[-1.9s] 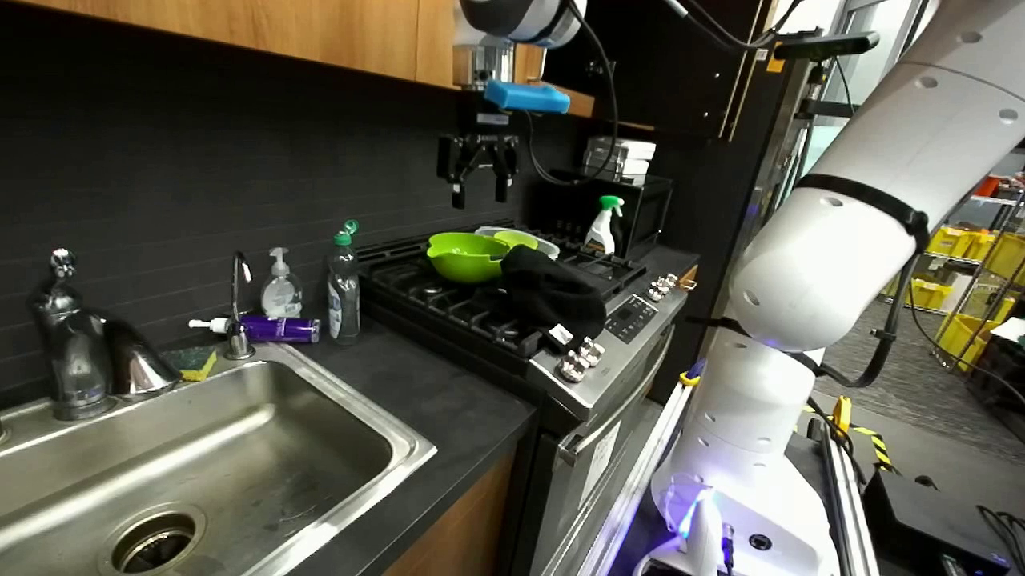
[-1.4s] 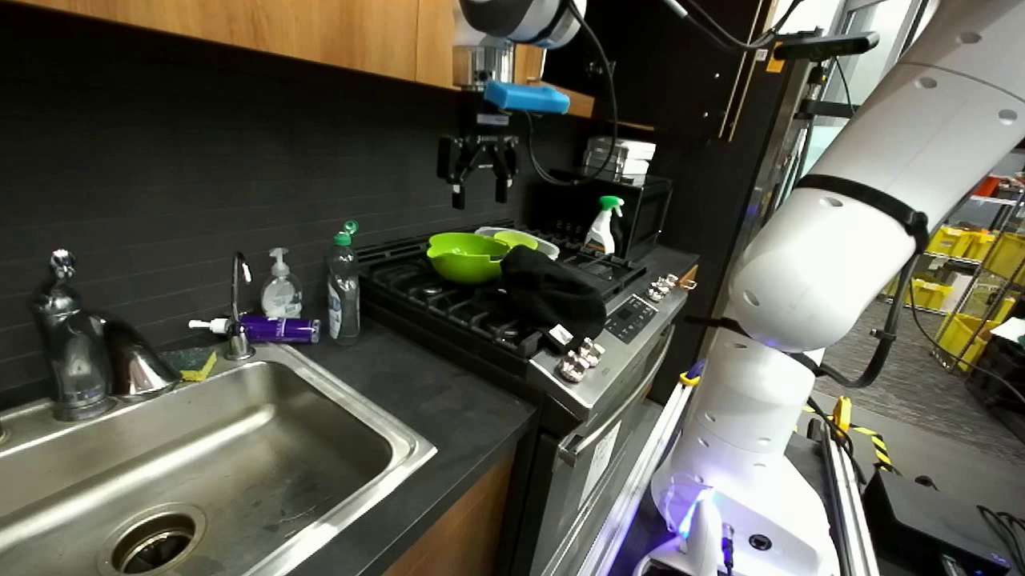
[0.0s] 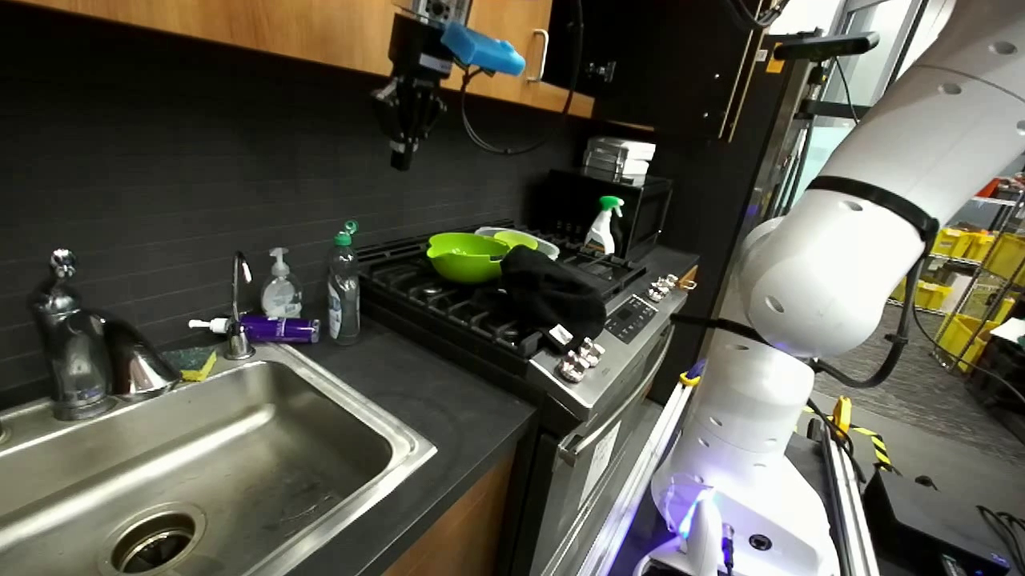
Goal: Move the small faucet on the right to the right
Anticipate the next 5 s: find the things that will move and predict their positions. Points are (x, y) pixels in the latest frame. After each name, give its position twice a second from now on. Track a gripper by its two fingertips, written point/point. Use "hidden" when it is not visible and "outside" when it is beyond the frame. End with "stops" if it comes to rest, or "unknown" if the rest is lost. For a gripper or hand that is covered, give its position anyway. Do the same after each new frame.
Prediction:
gripper: (400, 169)/(400, 169) (388, 209)/(388, 209) (400, 222)/(390, 226) (400, 222)/(390, 226) (400, 222)/(390, 226) (409, 221)/(383, 231) (381, 234)/(343, 257) (331, 223)/(290, 251) (336, 231)/(290, 260) (333, 233)/(284, 262) (306, 258)/(252, 286)

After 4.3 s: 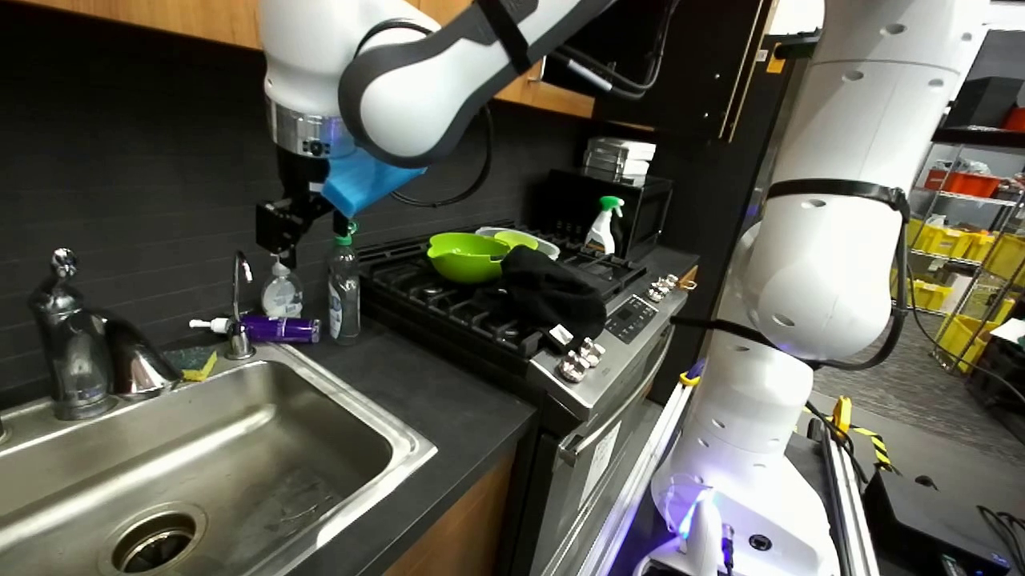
gripper: (338, 233)/(290, 262) (323, 248)/(272, 277) (283, 269)/(225, 297) (265, 288)/(208, 315) (263, 271)/(210, 296) (251, 261)/(202, 283) (240, 268)/(222, 276) (245, 267)/(238, 270) (248, 266)/(242, 270) (251, 266)/(247, 270) (261, 265)/(259, 269)

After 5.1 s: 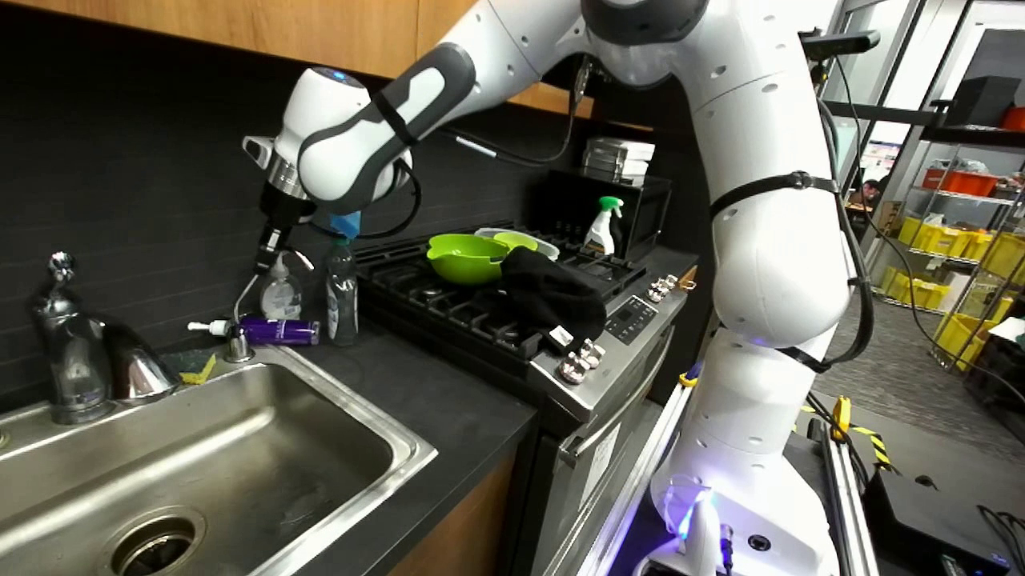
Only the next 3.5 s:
gripper: (263, 265)/(262, 269) (267, 263)/(262, 275) (267, 262)/(260, 278) (269, 261)/(261, 280) (296, 250)/(283, 279) (352, 238)/(334, 264) (417, 235)/(392, 257) (461, 170)/(430, 188)

